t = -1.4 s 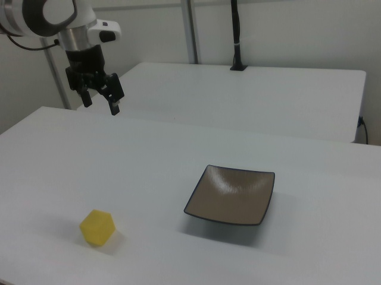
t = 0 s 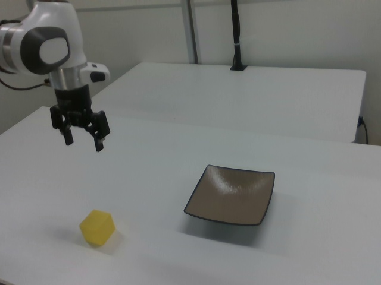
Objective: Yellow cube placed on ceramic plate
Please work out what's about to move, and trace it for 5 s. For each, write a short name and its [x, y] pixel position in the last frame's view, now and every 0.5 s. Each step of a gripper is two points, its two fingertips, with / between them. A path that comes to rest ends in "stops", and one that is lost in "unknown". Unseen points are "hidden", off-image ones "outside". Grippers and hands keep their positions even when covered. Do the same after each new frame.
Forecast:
yellow cube: [98, 227] [98, 227] [98, 227] [98, 227] [98, 227] [98, 227] [98, 226] [100, 222] [102, 217] [106, 201] [113, 165]
gripper: [99, 150]/[72, 144] [91, 173]/[64, 167] [100, 200]/[73, 193] [104, 212]/[77, 206] [105, 219]/[79, 214] [109, 223]/[82, 219] [111, 229]/[85, 225] [110, 234]/[88, 231] [108, 233]/[92, 230] [113, 207]/[96, 205] [113, 157]/[96, 153]

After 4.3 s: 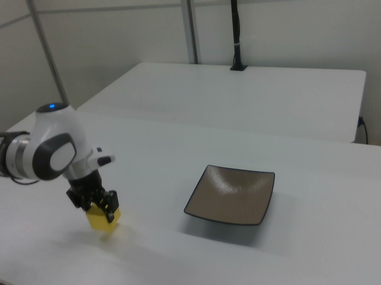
yellow cube: [104, 214] [111, 178] [118, 141] [154, 134] [197, 133] [209, 153] [221, 173] [228, 185] [229, 189] [231, 193] [231, 194]
gripper: [111, 221]/[95, 218] [112, 173]/[96, 169] [121, 145]/[103, 140] [167, 132]/[148, 127] [206, 139]/[186, 137] [230, 155]/[210, 156] [236, 175]/[217, 177] [242, 192]/[223, 193] [243, 196]/[219, 197] [245, 184]/[216, 182] [195, 135]/[165, 132]

